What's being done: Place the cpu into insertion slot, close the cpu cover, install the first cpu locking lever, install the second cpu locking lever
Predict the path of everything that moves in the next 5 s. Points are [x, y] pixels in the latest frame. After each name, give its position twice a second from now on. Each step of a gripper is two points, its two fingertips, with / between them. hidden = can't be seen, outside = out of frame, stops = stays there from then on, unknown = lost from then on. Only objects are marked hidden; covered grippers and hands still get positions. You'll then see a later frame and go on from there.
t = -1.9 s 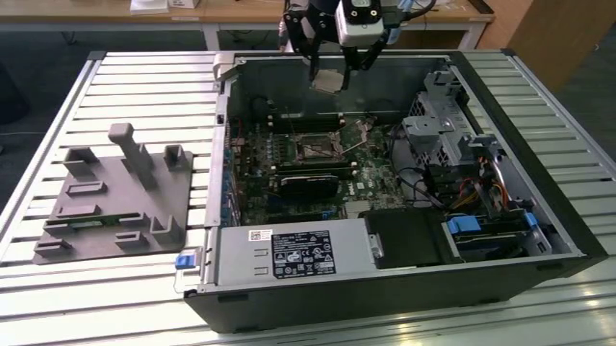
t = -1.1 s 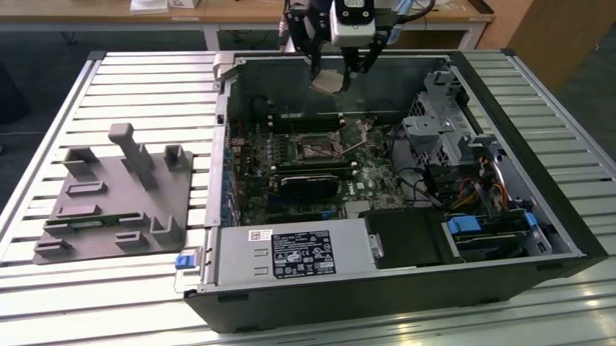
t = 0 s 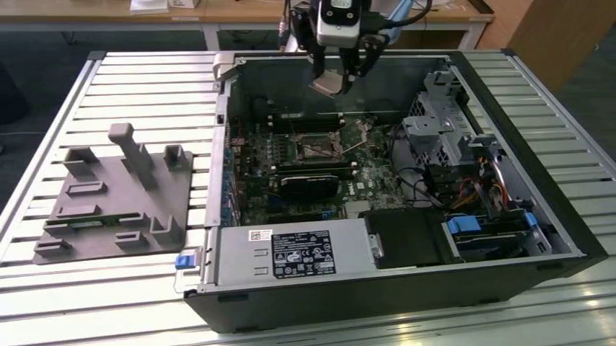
square silver CPU chip: [328, 83] [328, 83] [329, 84] [329, 86] [329, 87] [329, 88] [329, 89] [329, 92] [329, 94] stops
gripper: [343, 97]/[320, 85] [343, 99]/[321, 86] [343, 100]/[322, 86] [343, 102]/[324, 86] [342, 103]/[325, 87] [341, 104]/[327, 87] [341, 106]/[328, 89] [340, 109]/[330, 91] [339, 112]/[331, 93] [336, 113]/[329, 94] [332, 114]/[326, 96]

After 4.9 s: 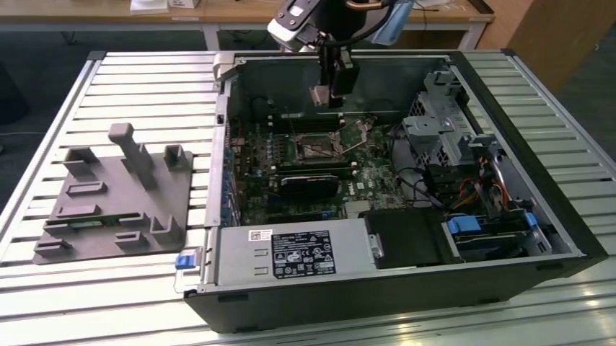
square silver CPU chip: [325, 95] [324, 98] [324, 102] [323, 105] [323, 108] [323, 110] [322, 113] [322, 115] [321, 118] stops
gripper: [333, 113]/[326, 95] [332, 116]/[325, 98] [331, 120]/[325, 102] [331, 122]/[324, 105] [331, 124]/[324, 107] [331, 127]/[324, 109] [330, 129]/[324, 111] [329, 131]/[324, 113] [329, 133]/[323, 116] [328, 136]/[323, 119] [328, 139]/[323, 122]

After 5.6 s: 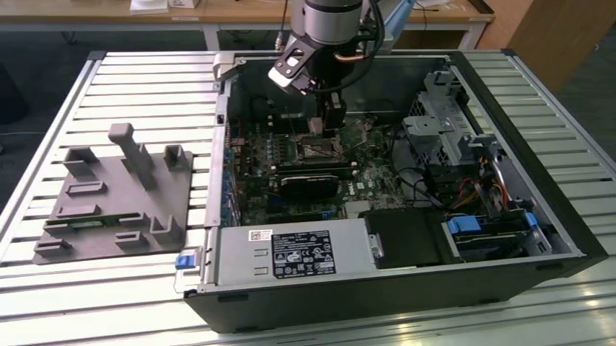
square silver CPU chip: [321, 125] [320, 127] [320, 129] [319, 130] [318, 132] [318, 134] [318, 136] [318, 139] stops
gripper: [327, 142]/[322, 125] [327, 143]/[322, 126] [326, 144]/[321, 127] [325, 145]/[320, 129] [324, 148]/[320, 131] [323, 150]/[319, 133] [322, 151]/[318, 135] [322, 154]/[318, 137] stops

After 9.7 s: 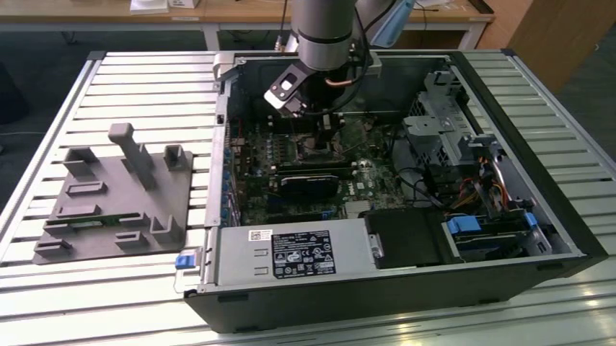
gripper: [320, 154]/[318, 141] [320, 150]/[318, 144] [319, 147]/[319, 146] [319, 146]/[319, 146] [319, 146]/[319, 146] [319, 144]/[319, 144] [319, 143]/[319, 142] [320, 141]/[320, 140] [320, 139]/[320, 139] [320, 134]/[320, 134] [321, 128]/[321, 128]

